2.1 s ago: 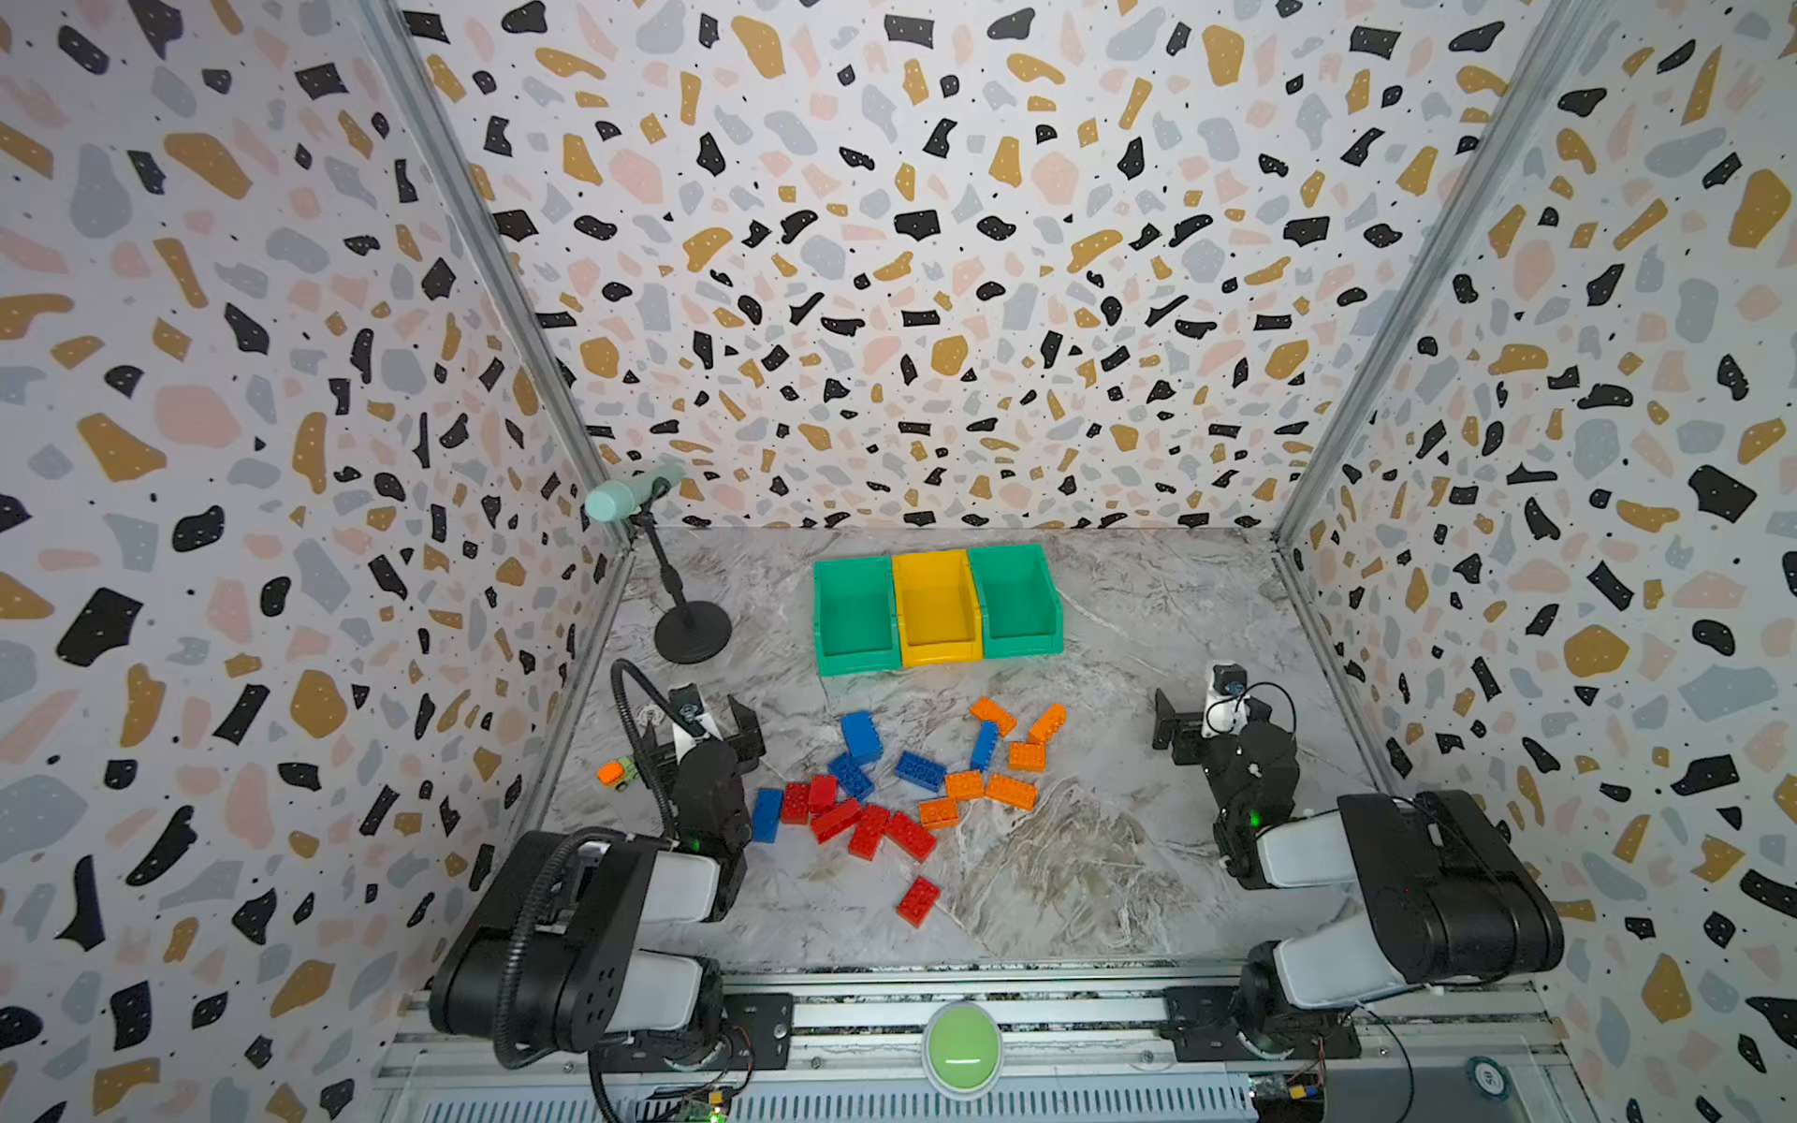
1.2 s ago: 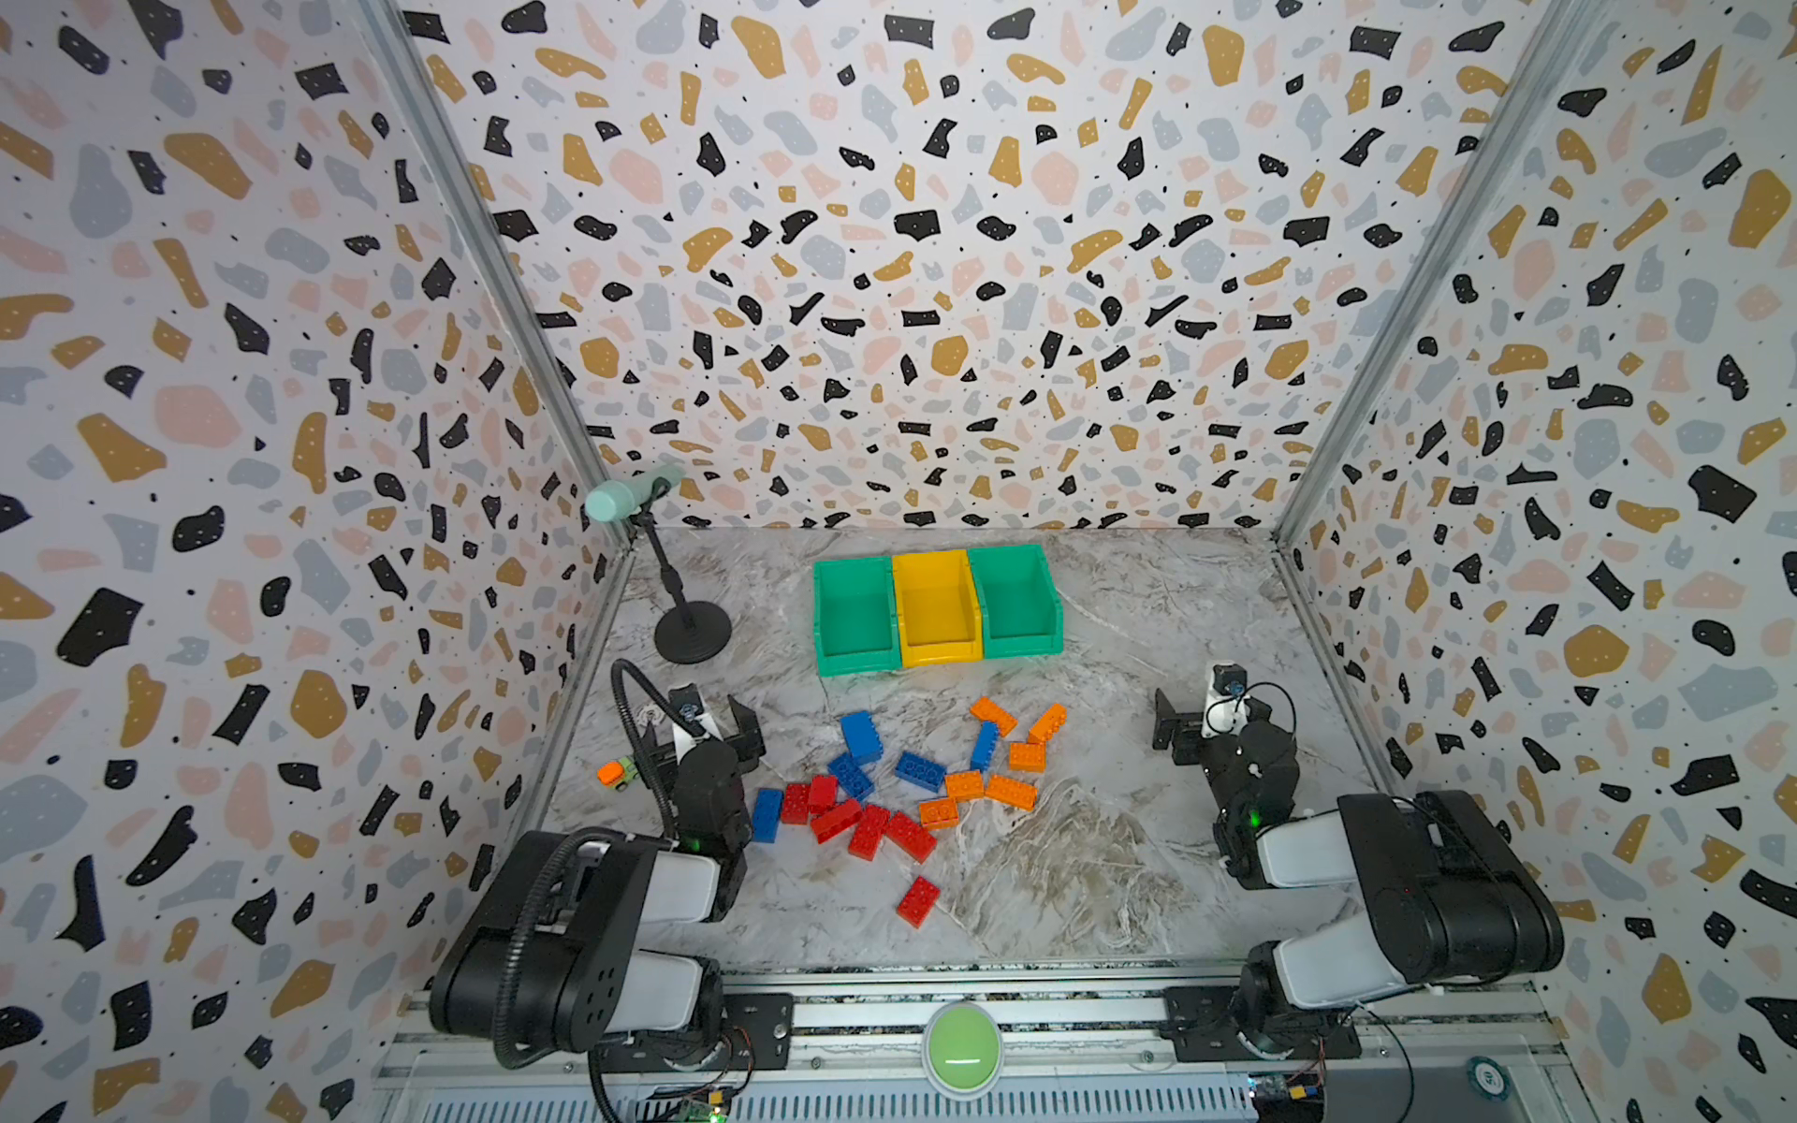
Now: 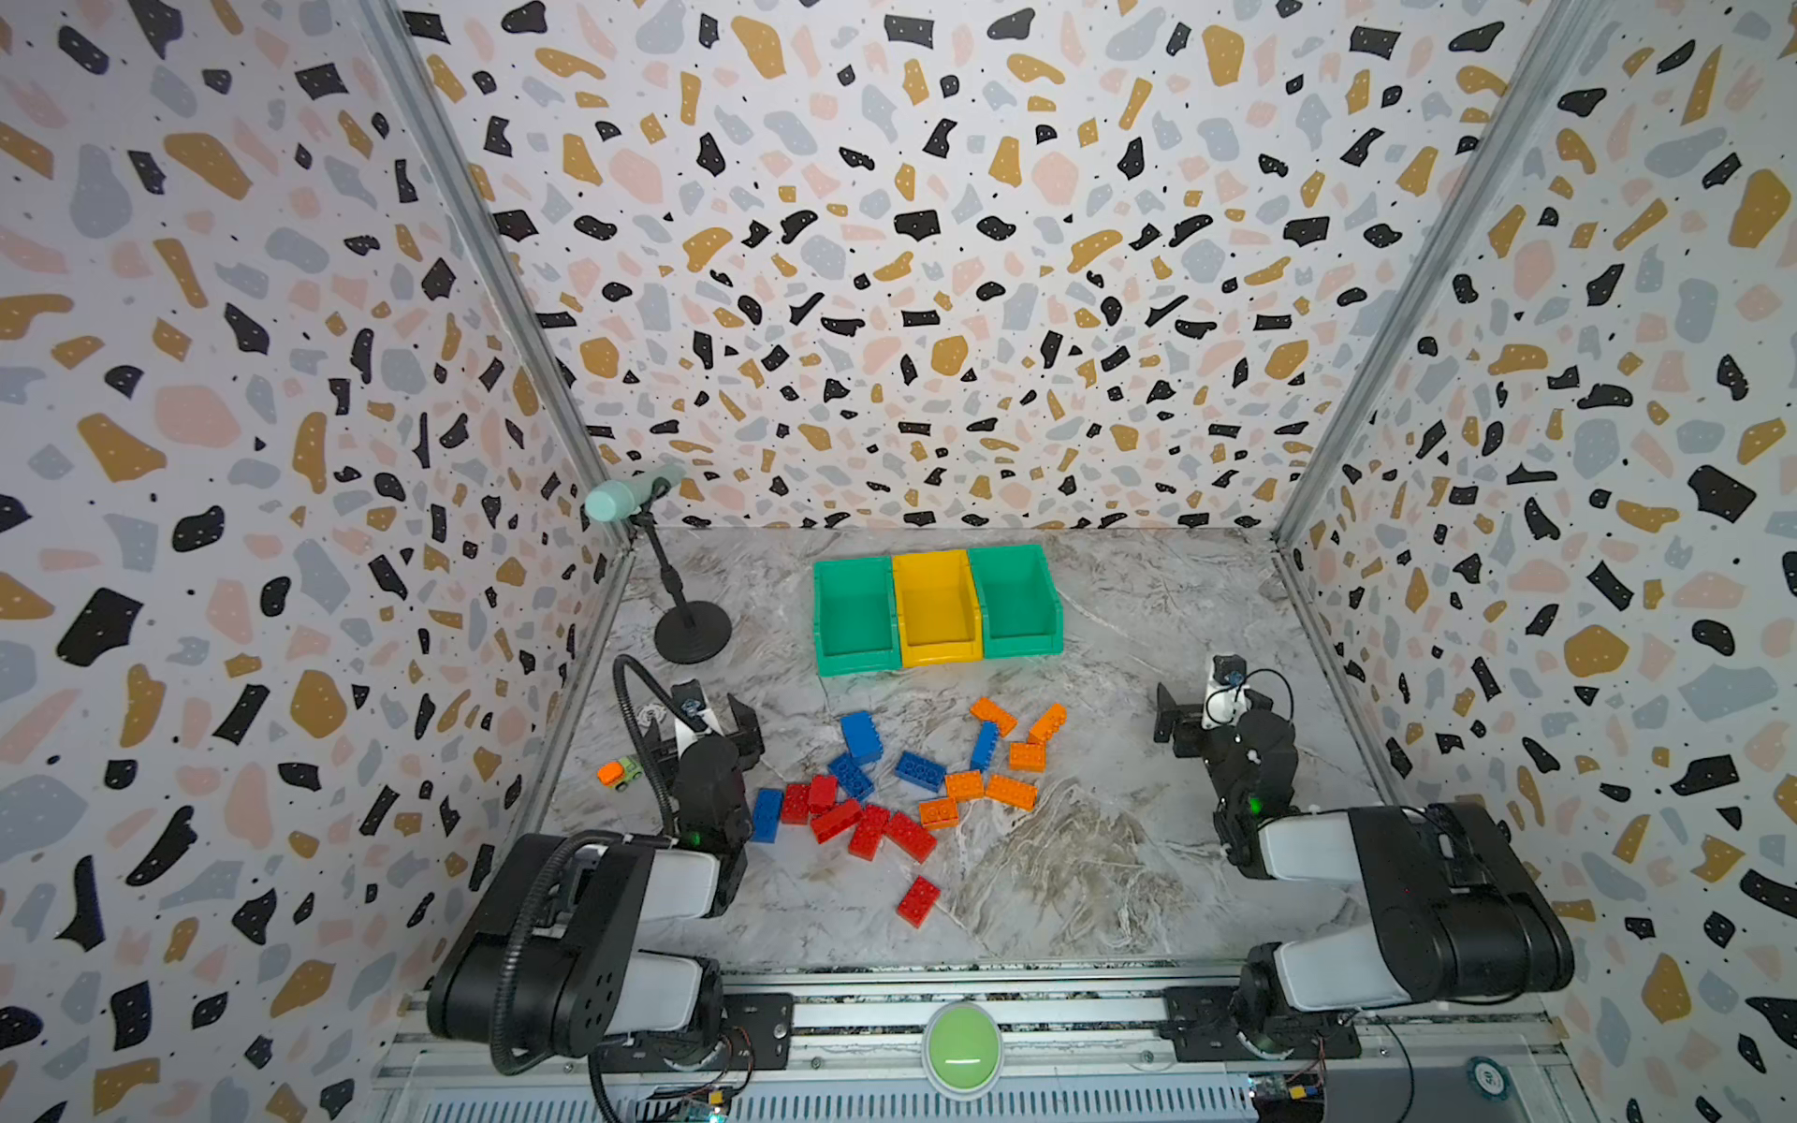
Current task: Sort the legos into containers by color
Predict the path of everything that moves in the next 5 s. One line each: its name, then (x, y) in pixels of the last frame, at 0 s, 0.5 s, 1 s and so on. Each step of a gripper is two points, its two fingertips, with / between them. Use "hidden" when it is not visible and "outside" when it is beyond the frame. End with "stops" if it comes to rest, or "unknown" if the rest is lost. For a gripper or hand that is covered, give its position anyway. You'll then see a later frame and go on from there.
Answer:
orange lego brick: (1047, 722) (1047, 722) (1047, 722) hidden hidden (1049, 716) (1040, 638) (1027, 598) stops
robot's left gripper: (657, 720)/(729, 699) (660, 629)/(741, 601) (861, 713)/(943, 730) (905, 729)/(985, 755) (892, 730)/(973, 753) (883, 731)/(965, 751) (865, 722)/(950, 734) (825, 716)/(914, 716) (812, 720)/(901, 715) stops
robot's right gripper: (1159, 686)/(1229, 683) (1095, 605)/(1167, 608) (1030, 674)/(1093, 671) (1029, 705)/(1082, 709) (1030, 721)/(1068, 726) (1037, 710)/(1052, 713) (1029, 610)/(1044, 611) (1014, 571)/(1028, 572) (1004, 571)/(1044, 571) (1038, 563)/(1076, 565) (1039, 598)/(1056, 599)

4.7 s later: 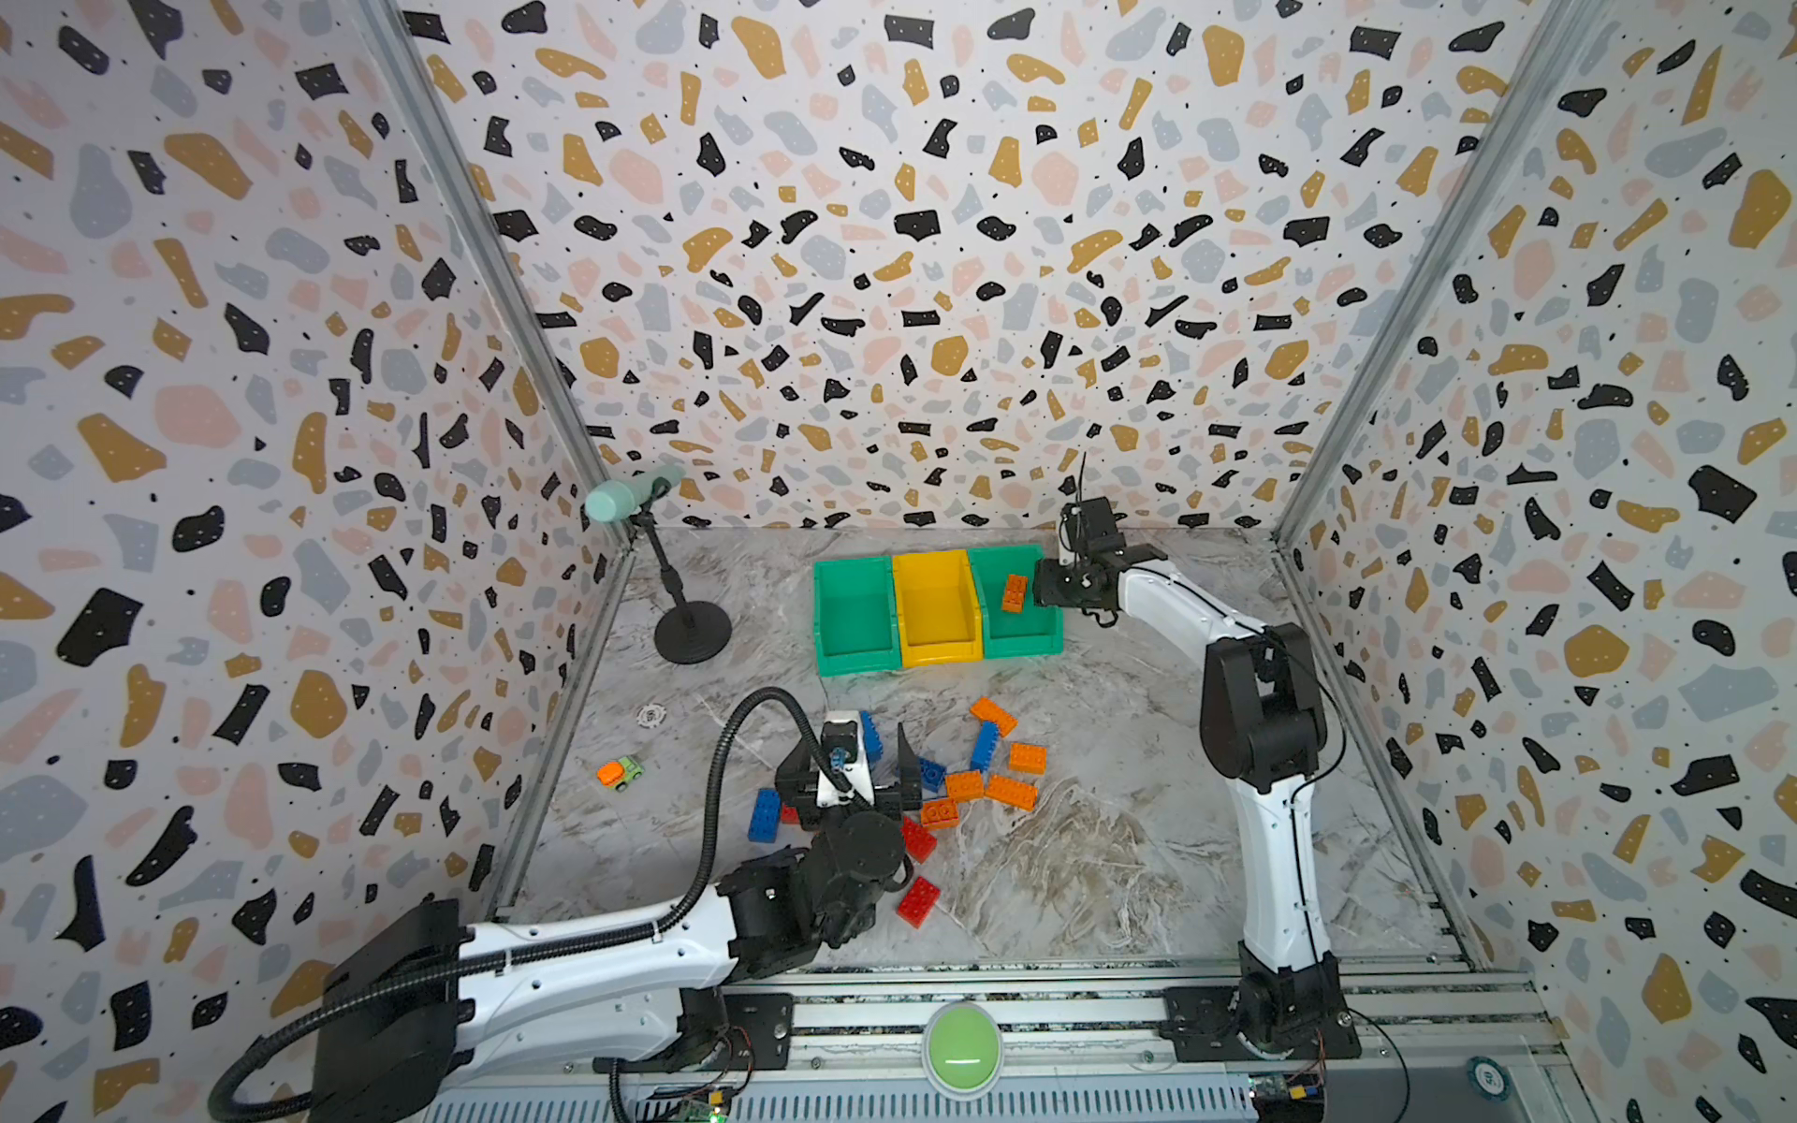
green bin: (856, 615) (870, 613) (887, 616) stops
yellow bin: (938, 606) (952, 611) (969, 620) (980, 629) stops
green bin: (1016, 601) (1034, 610) (1053, 624) (1064, 637) stops
orange lego brick: (1014, 592) (1032, 603) (1054, 618) (1067, 629) (1067, 629) (1067, 629) (1067, 629) hidden hidden hidden hidden
orange lego brick: (1028, 755) (1028, 755) (1028, 755) (1028, 755) (1028, 755) (1028, 755) (1028, 755) hidden hidden hidden (1064, 657)
robot's left gripper: (812, 730)/(898, 726) (816, 732)/(902, 729) (815, 731)/(900, 726) (821, 735)/(905, 735) (847, 737)/(931, 747) (830, 741)/(914, 749) (821, 750)/(904, 757) (816, 753)/(899, 760) (825, 755)/(908, 766) (865, 729)/(948, 747) (859, 726)/(943, 741)
robot's right gripper: (1034, 585)/(1069, 587) (1045, 604)/(1056, 605) (1079, 631)/(1090, 631) (1099, 628)/(1136, 630) (1038, 701)/(1079, 694) (997, 758)/(1049, 748) (1005, 764)/(1057, 759) (1008, 756)/(1048, 754) (1014, 755)/(1050, 753) (1046, 647)/(1080, 649) (1039, 622)/(1086, 625)

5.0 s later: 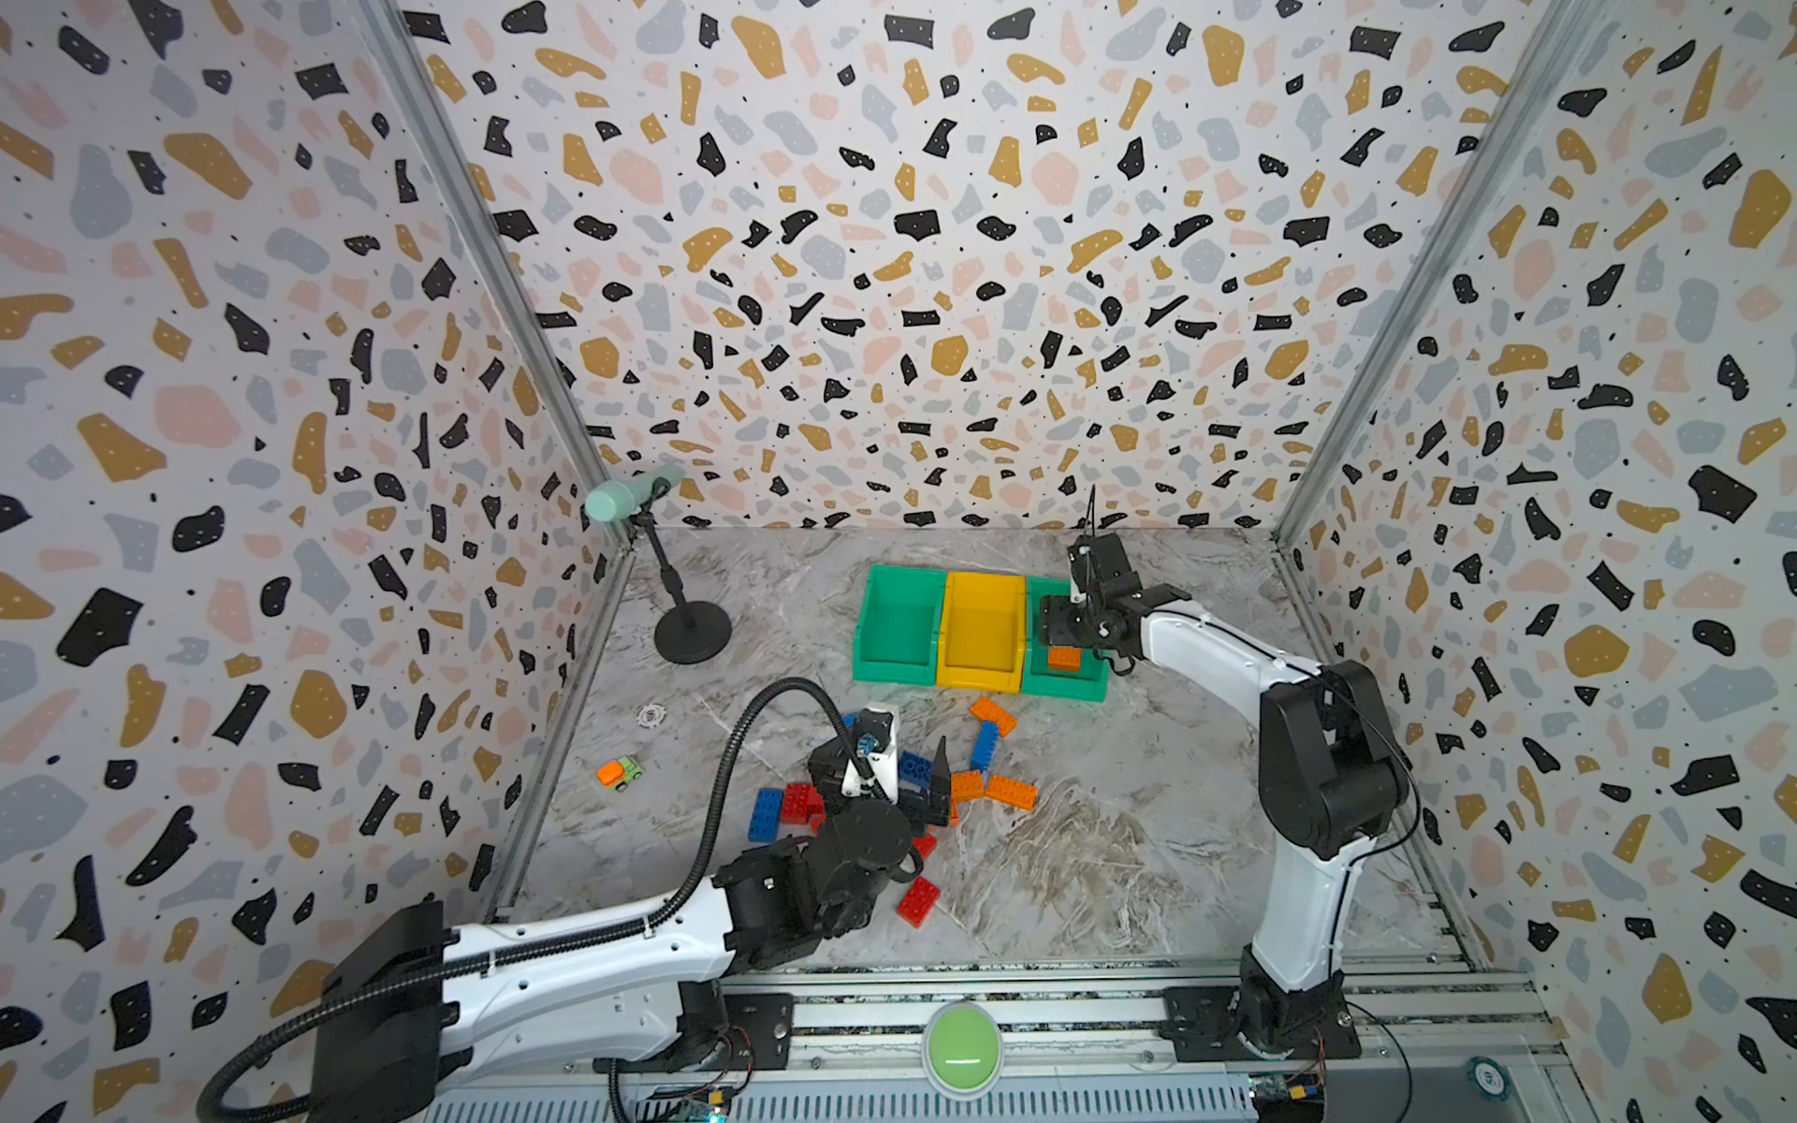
blue lego brick: (983, 747) hidden hidden hidden (983, 747) (983, 747) hidden hidden hidden (980, 646) (974, 629)
robot's left gripper: (859, 726)/(943, 741) (906, 692)/(991, 714) (967, 677)/(1050, 706) (983, 661)/(1066, 689) (916, 701)/(995, 723) (831, 749)/(912, 755) (816, 760)/(895, 761) (813, 757)/(893, 759) (819, 755)/(899, 760) (834, 734)/(915, 741) (833, 734)/(914, 741)
robot's right gripper: (1039, 622)/(1086, 625) (1078, 633)/(1092, 634) (1101, 665)/(1114, 666) (1095, 682)/(1149, 685) (1035, 750)/(1090, 745) (973, 738)/(1024, 734) (963, 742)/(1002, 740) (972, 748)/(991, 747) (966, 692)/(983, 691) (962, 620)/(993, 618) (974, 646)/(1010, 640)

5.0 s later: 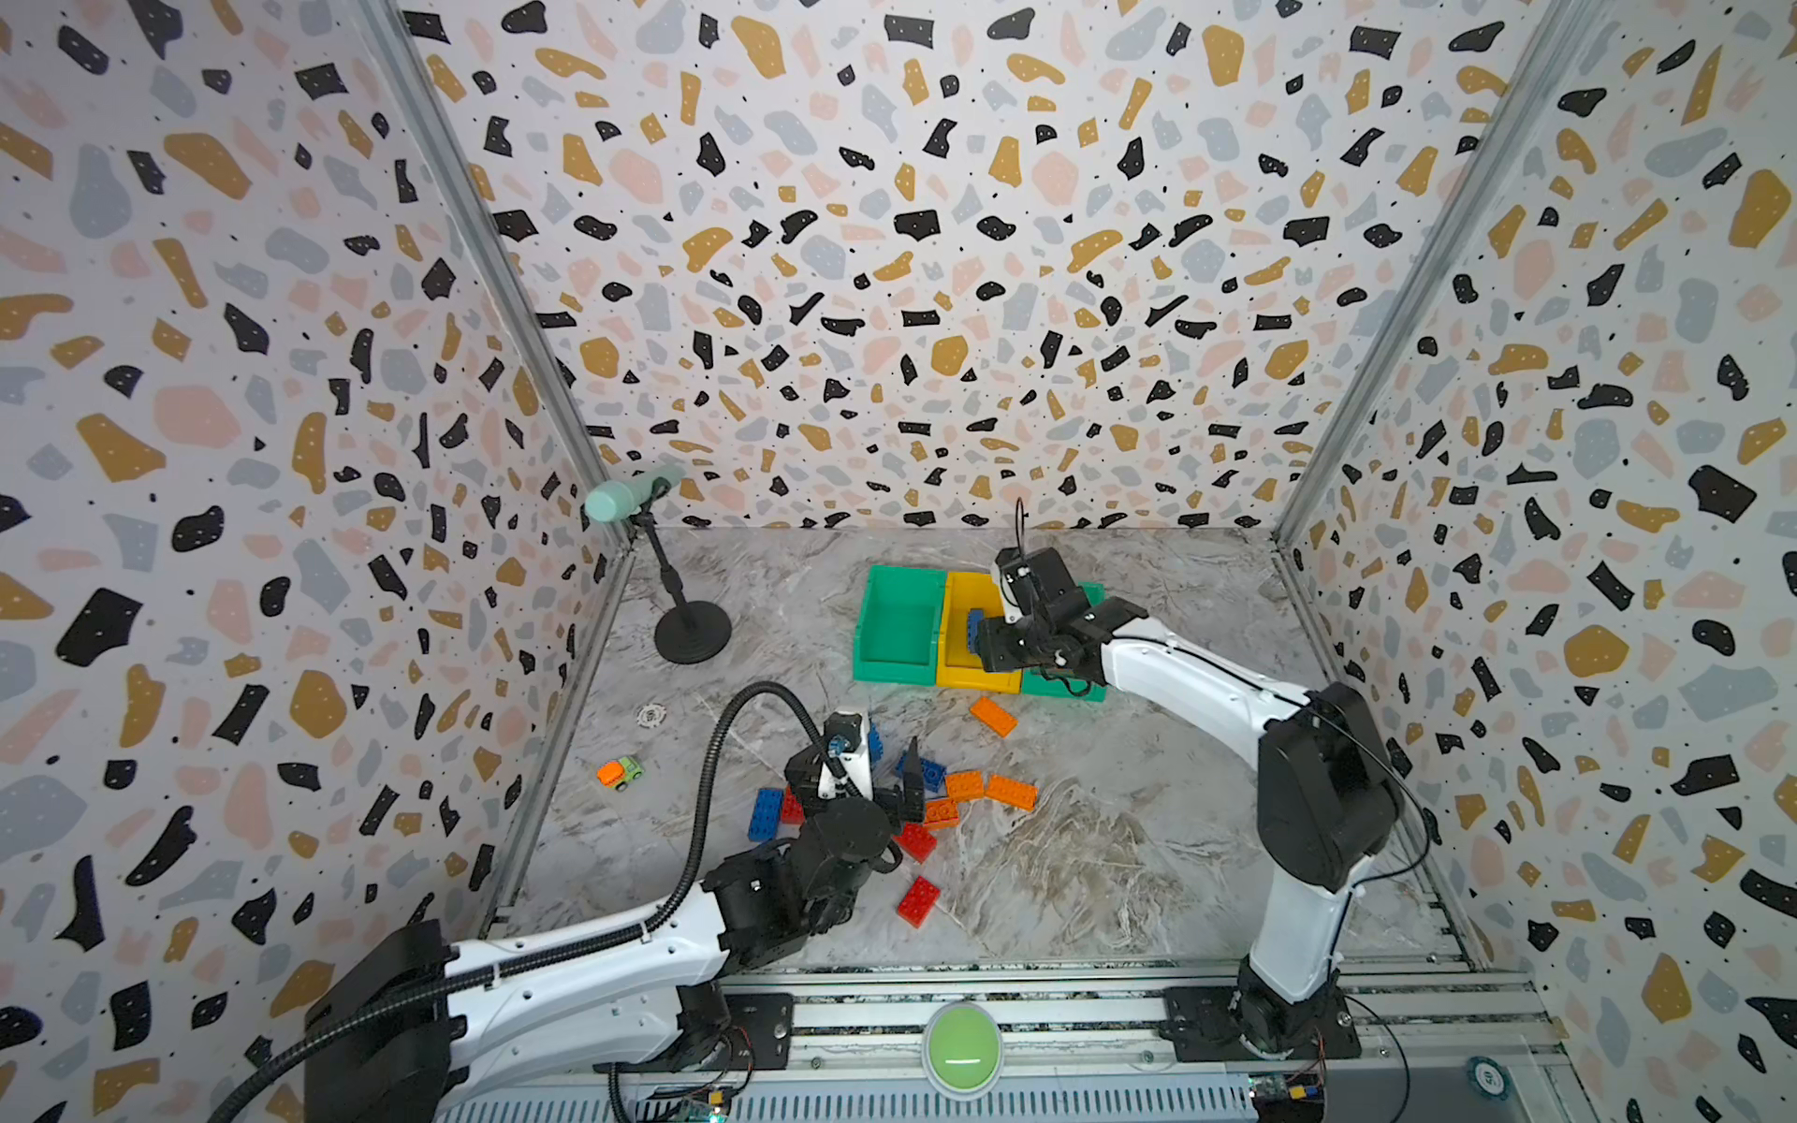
orange lego brick: (991, 716) hidden hidden hidden hidden hidden hidden hidden (1042, 632) stops
robot's left gripper: (833, 734)/(914, 741) (844, 737)/(924, 746) (830, 737)/(911, 743) (821, 741)/(902, 746) (823, 739)/(905, 748) (898, 687)/(977, 710) (896, 684)/(972, 702) (848, 729)/(924, 740) (819, 756)/(893, 760) stops
robot's right gripper: (974, 646)/(1010, 640) (972, 720)/(1014, 706) (974, 720)/(1013, 708) (981, 727)/(1001, 720) (987, 704)/(1006, 698) (1050, 627)/(1071, 626) (1041, 620)/(1081, 619) (1000, 719)/(1040, 703) (990, 788)/(1027, 766) (995, 802)/(1025, 782) (1006, 791)/(1025, 780)

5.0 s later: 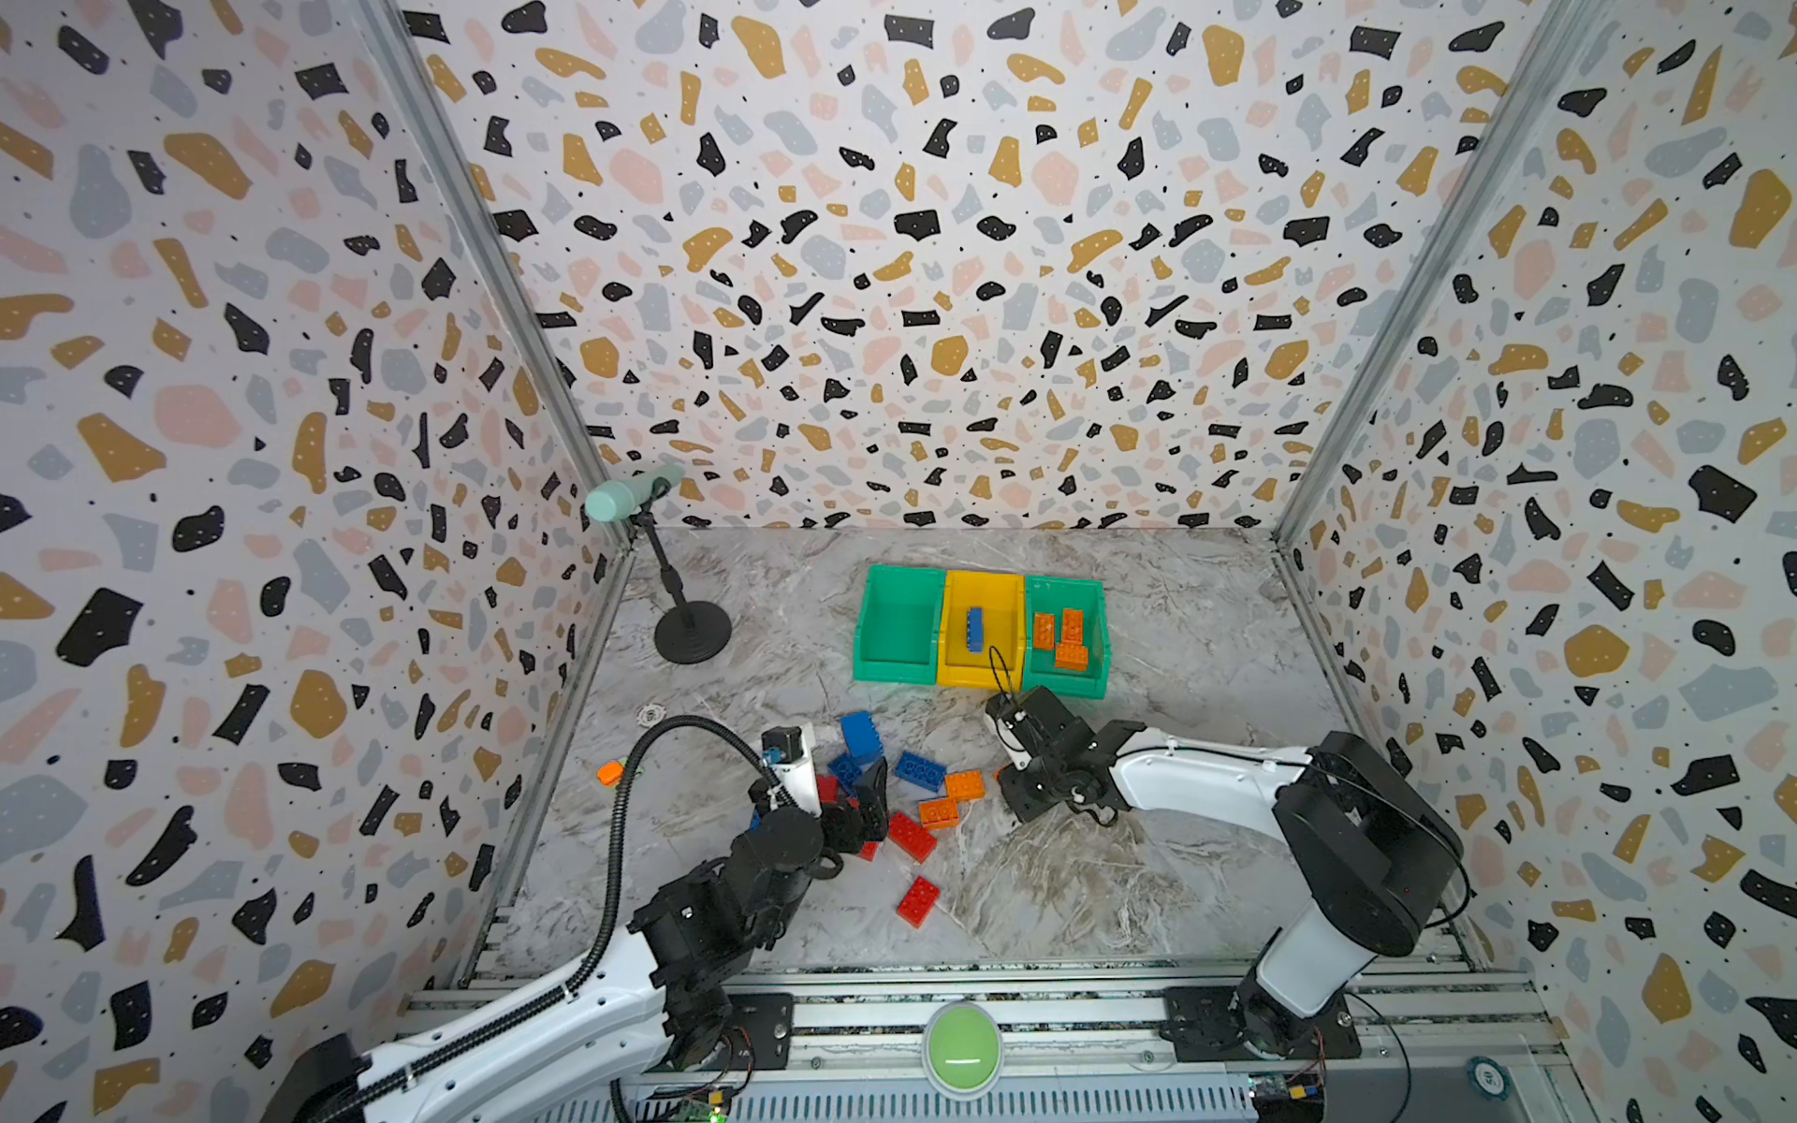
robot's left gripper: (810, 761)/(884, 762) (846, 730)/(922, 736) (845, 725)/(922, 733) (831, 725)/(909, 730) (802, 759)/(877, 759) stops
robot's right gripper: (1006, 791)/(1025, 780) (1031, 659)/(1052, 654) (1031, 634)/(1065, 630) (1008, 653)/(1050, 643) (956, 774)/(1003, 758) (944, 792)/(991, 776) (940, 784)/(982, 770) (971, 763)/(1014, 753) (966, 767)/(1013, 758) (956, 774)/(1002, 770) (970, 766)/(1003, 764)

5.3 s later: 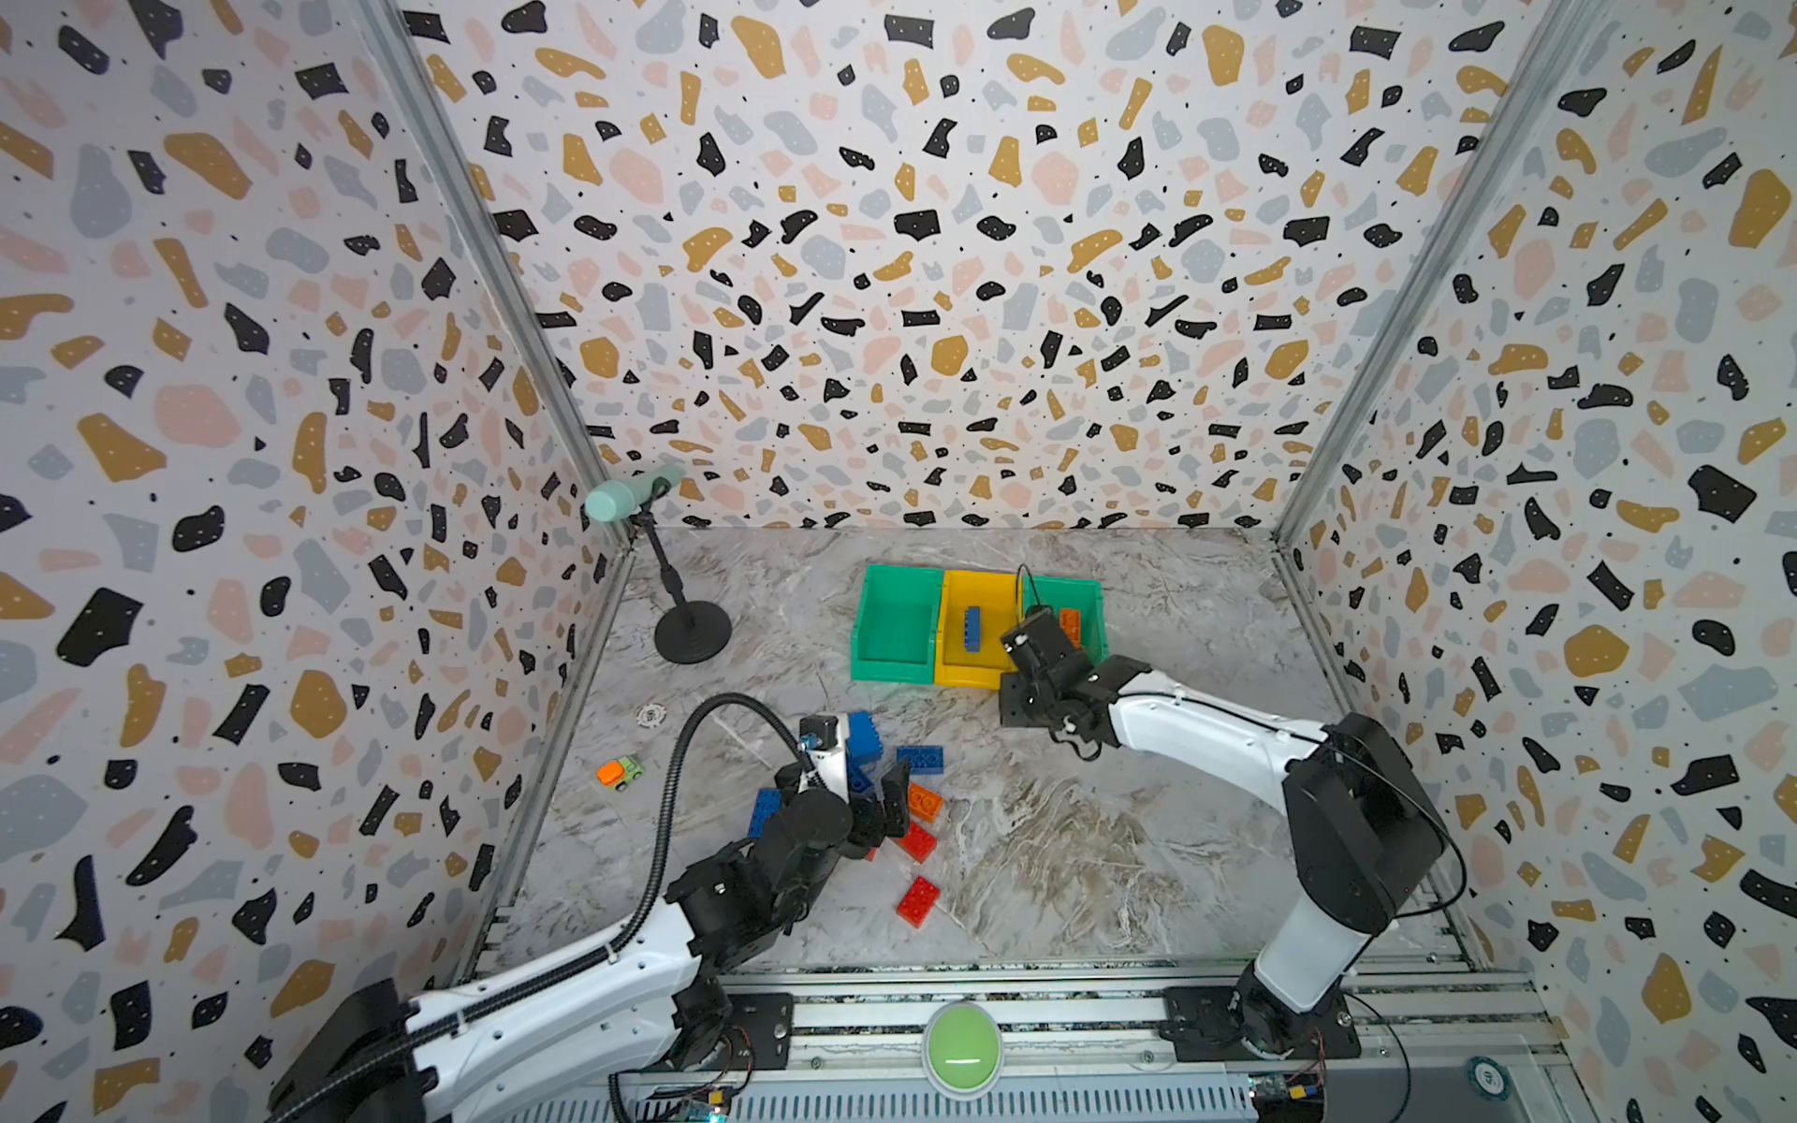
orange lego brick: (921, 803) (921, 803) hidden (921, 803) hidden hidden hidden hidden hidden (1063, 656) (1070, 663)
robot's left gripper: (834, 753)/(908, 762) (888, 719)/(960, 732) (852, 742)/(925, 751) (800, 786)/(867, 782) (793, 789)/(860, 782) (789, 789)/(857, 781) (792, 791)/(861, 785) (805, 775)/(877, 770) (844, 762)/(916, 759) (862, 741)/(936, 741) (891, 738)/(964, 739)
robot's right gripper: (1005, 697)/(1038, 697) (1040, 627)/(1078, 631) (1012, 634)/(1056, 633) (932, 772)/(978, 758) (909, 810)/(954, 795) (903, 802)/(945, 789) (928, 800)/(954, 791) (973, 748)/(995, 743) (1053, 647)/(1074, 648) (1039, 613)/(1079, 614) (1054, 624)/(1121, 626)

